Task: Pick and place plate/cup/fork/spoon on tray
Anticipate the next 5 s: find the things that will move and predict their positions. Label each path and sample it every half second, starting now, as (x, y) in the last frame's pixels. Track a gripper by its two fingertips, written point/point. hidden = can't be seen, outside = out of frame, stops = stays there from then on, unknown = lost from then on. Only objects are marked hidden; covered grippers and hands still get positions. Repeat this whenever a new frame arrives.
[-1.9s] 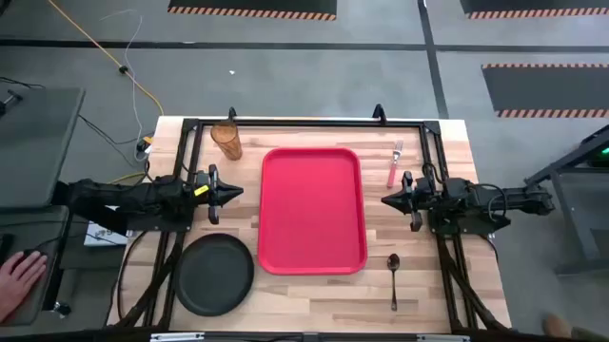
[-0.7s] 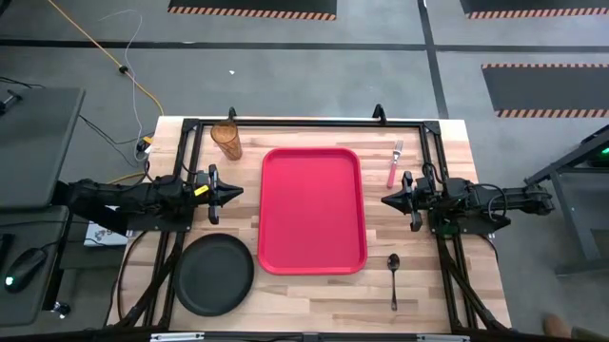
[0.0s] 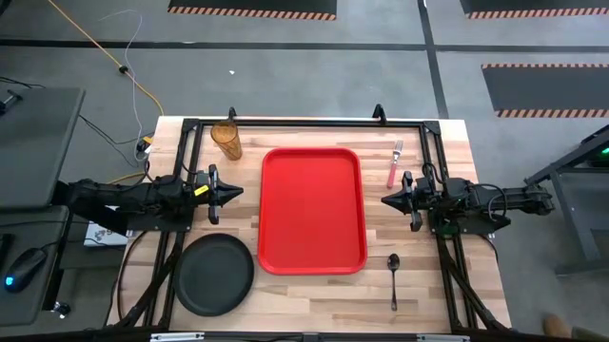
robot's right gripper: (381, 200)/(381, 200) (381, 200)/(381, 200) (381, 200)/(381, 200) (381, 200)/(381, 200) (381, 200)/(381, 200) (381, 200)/(381, 200) (382, 199)/(382, 199) (389, 175)/(389, 175) (402, 152)/(401, 152) (393, 156)/(403, 158) (395, 159)/(408, 162)

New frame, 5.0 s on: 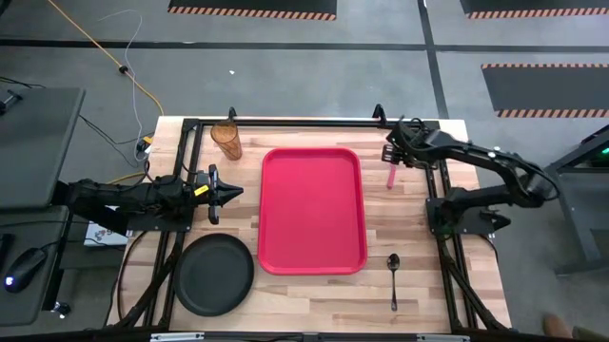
fork with pink handle: (394, 164) (394, 164) (394, 164) (395, 164) (387, 154) (350, 155) (314, 161) (308, 169) stops
robot's right gripper: (395, 159)/(408, 162) (392, 161)/(404, 164) (390, 164)/(399, 167) (393, 166)/(395, 166) (387, 151)/(388, 151) (335, 148)/(336, 148) (309, 167)/(309, 166) (305, 172)/(305, 171) (306, 174)/(306, 169) (311, 174)/(311, 167) (334, 178)/(337, 171)

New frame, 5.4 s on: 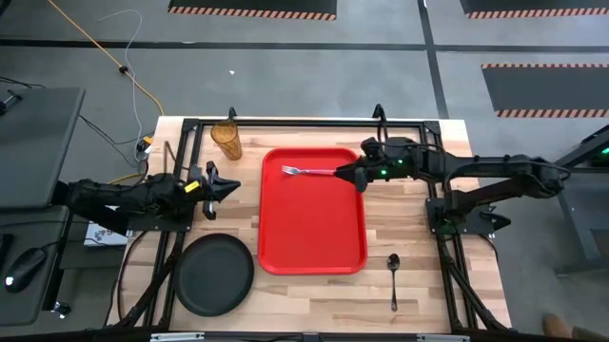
black round plate: (214, 275) (214, 275) (214, 275) (214, 275) (214, 274) (217, 278) (223, 287) (260, 273) (307, 226) (315, 223) (309, 223)
robot's left gripper: (240, 183)/(240, 184) (237, 194)/(237, 205) (237, 225)/(234, 240) (236, 226)/(233, 241) (231, 232)/(228, 246) (230, 241)/(229, 242) (228, 247)/(228, 247) (248, 237)/(248, 237) (280, 197)/(280, 197) (287, 212)/(287, 212) (275, 213)/(276, 213)
robot's right gripper: (334, 172)/(337, 169) (334, 171)/(337, 167) (336, 176)/(339, 172) (340, 181)/(343, 177) (341, 183)/(344, 178) (341, 183)/(345, 177) (341, 183)/(345, 177) (342, 179)/(344, 174) (357, 161)/(358, 155) stops

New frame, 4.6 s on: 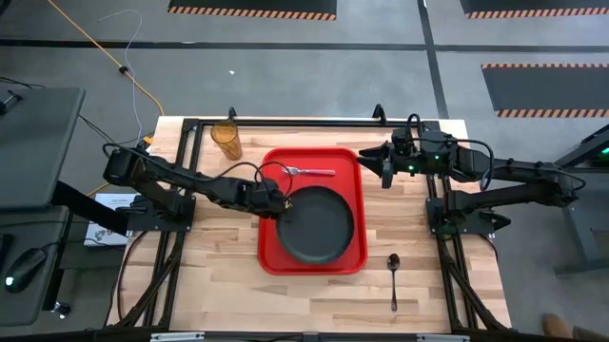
robot's left gripper: (283, 212)/(283, 212) (275, 212)/(275, 212) (278, 207)/(281, 208) (274, 195)/(282, 197) (272, 156)/(274, 163) (261, 146)/(263, 153) stops
robot's right gripper: (357, 159)/(359, 153) (357, 159)/(359, 153) (357, 159)/(359, 153) (357, 158)/(359, 153) (357, 156)/(358, 151) (364, 199)/(365, 196) (395, 247)/(403, 247) (391, 280)/(400, 280) (389, 276)/(398, 276) (387, 278)/(396, 278) (394, 272)/(394, 272)

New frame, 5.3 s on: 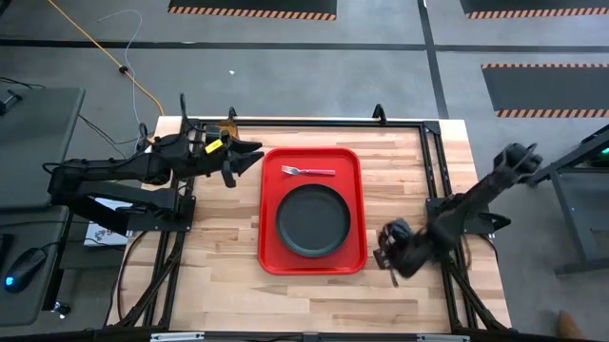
dark metal spoon: (389, 257) (356, 171) hidden (311, 163) stops
robot's left gripper: (262, 145)/(264, 152) (242, 122)/(240, 131) (233, 112)/(230, 120) (232, 111)/(230, 119) (232, 111)/(230, 119) (233, 111)/(229, 118) (233, 111)/(229, 118) (233, 111)/(229, 118) (233, 111)/(229, 118) (233, 111)/(230, 118) (238, 115)/(236, 123)
robot's right gripper: (385, 255)/(385, 255) (344, 170)/(344, 170) (309, 154)/(309, 154) (309, 166)/(309, 166) (309, 164)/(309, 164) (306, 163)/(306, 163) (306, 163)/(306, 163) (306, 163)/(306, 163) (306, 166)/(306, 160) (318, 156)/(319, 150) (330, 149)/(333, 144)

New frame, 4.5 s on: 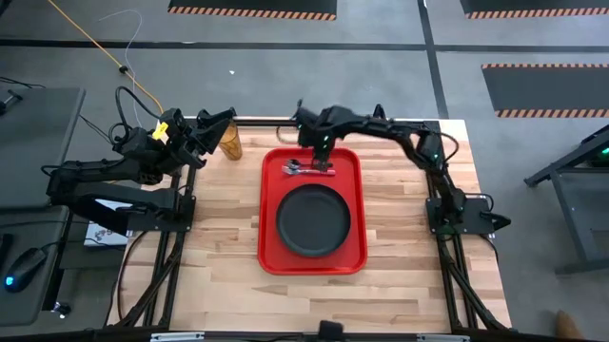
robot's left gripper: (233, 111)/(230, 118) (238, 115)/(236, 123) (238, 115)/(237, 122) (238, 115)/(237, 122) (239, 116)/(238, 123) (239, 116)/(238, 123) (239, 115)/(238, 123) (239, 115)/(238, 123) (239, 115)/(238, 123) (245, 122)/(245, 130) (243, 119)/(249, 125)
robot's right gripper: (318, 156)/(319, 150) (330, 149)/(333, 144) (304, 165)/(304, 165) (305, 166)/(305, 166) (304, 166)/(304, 166) (302, 167)/(302, 167) (300, 166)/(300, 166) (301, 163)/(301, 163) (302, 161)/(302, 161) (306, 152)/(306, 152) (322, 164)/(322, 164)

